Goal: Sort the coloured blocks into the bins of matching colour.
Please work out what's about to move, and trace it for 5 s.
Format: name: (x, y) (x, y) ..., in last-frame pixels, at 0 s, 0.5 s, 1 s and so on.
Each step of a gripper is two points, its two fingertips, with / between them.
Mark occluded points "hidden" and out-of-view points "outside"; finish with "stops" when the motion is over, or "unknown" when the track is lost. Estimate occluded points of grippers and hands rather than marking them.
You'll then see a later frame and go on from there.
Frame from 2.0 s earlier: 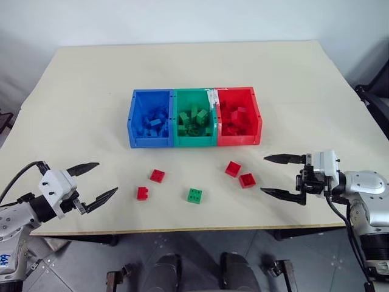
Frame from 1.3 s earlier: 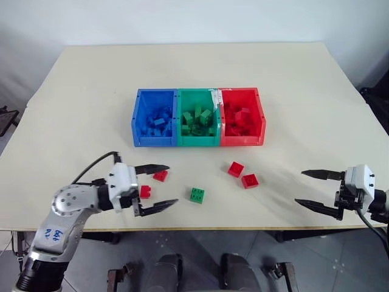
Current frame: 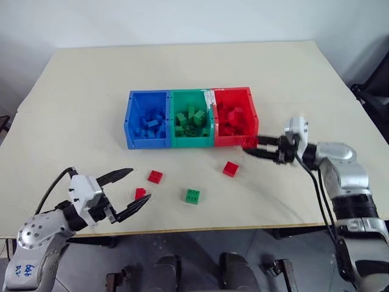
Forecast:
red block: (249, 142) (239, 124) (239, 122) (236, 121) (238, 122) (236, 122) (237, 122) (235, 121) (239, 122) (242, 123) (242, 123)
red block: (230, 169) (231, 169) (234, 170) (232, 169) (235, 166) (238, 149) (243, 110) (235, 125) (238, 126) (241, 127) (241, 127)
left gripper: (134, 169)/(151, 194) (125, 172)/(144, 197) (136, 166)/(152, 192) (159, 160)/(168, 187) (144, 167)/(156, 193) (135, 167)/(152, 191) (124, 162)/(145, 184) (121, 164)/(141, 186) (135, 168)/(147, 194) (175, 177)/(177, 206) (198, 181)/(197, 205)
right gripper: (248, 138)/(243, 149) (240, 103)/(226, 119) (268, 127)/(256, 151) (294, 170)/(283, 195) (245, 155)/(237, 177) (235, 140)/(228, 155) (242, 95)/(229, 106) (256, 115)/(243, 137) (274, 162)/(271, 192) (274, 170)/(272, 201) (270, 172)/(266, 203)

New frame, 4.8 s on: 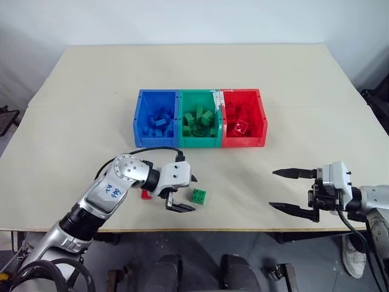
green block: (198, 196) (198, 189) (192, 138) (196, 121) (201, 131) stops
red block: hidden hidden (164, 175) (162, 175) (161, 176) (161, 176) (162, 175) (162, 175) (168, 166) (174, 155) (219, 120)
left gripper: (198, 181)/(196, 209) (198, 180)/(199, 198) (192, 132)/(197, 145) (186, 97)/(199, 115) (133, 129)/(152, 149) (111, 155)/(133, 174) (133, 161)/(156, 178) (155, 167)/(179, 182) (164, 159)/(180, 172) (174, 149)/(181, 160) (220, 114)/(227, 125)
right gripper: (272, 172)/(269, 203) (268, 171)/(262, 203) (268, 152)/(255, 179) (268, 138)/(251, 164) (254, 148)/(244, 177) (247, 156)/(241, 188) (249, 160)/(245, 191) (252, 164)/(248, 194) (262, 158)/(254, 188) (275, 151)/(262, 179) (299, 153)/(277, 177)

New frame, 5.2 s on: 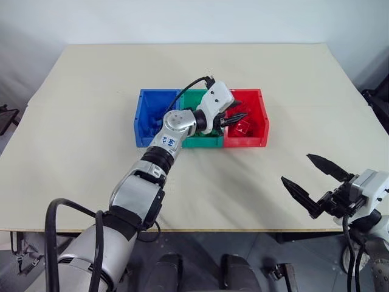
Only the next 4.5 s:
red block: (239, 109) (234, 127) (230, 128) (229, 128) (229, 128) (229, 128) (236, 128) (232, 128) (230, 128) (228, 129)
red block: hidden hidden (145, 194) (145, 194) (144, 195) (144, 194) (183, 141) (229, 114) (238, 122) (238, 125)
left gripper: (242, 102)/(248, 113) (235, 92)/(248, 119) (138, 108)/(156, 135) (142, 139)/(153, 166) (146, 169)/(149, 197) (148, 186)/(147, 203) (182, 135)/(189, 148) (227, 107)/(236, 118) (196, 116)/(207, 134) (131, 133)/(146, 159)
right gripper: (306, 155)/(281, 177) (305, 155)/(278, 177) (261, 151)/(249, 181) (255, 160)/(248, 190) (250, 169)/(247, 200) (248, 172)/(246, 203) (276, 155)/(261, 180) (299, 154)/(274, 173) (286, 155)/(265, 176) (261, 153)/(250, 179)

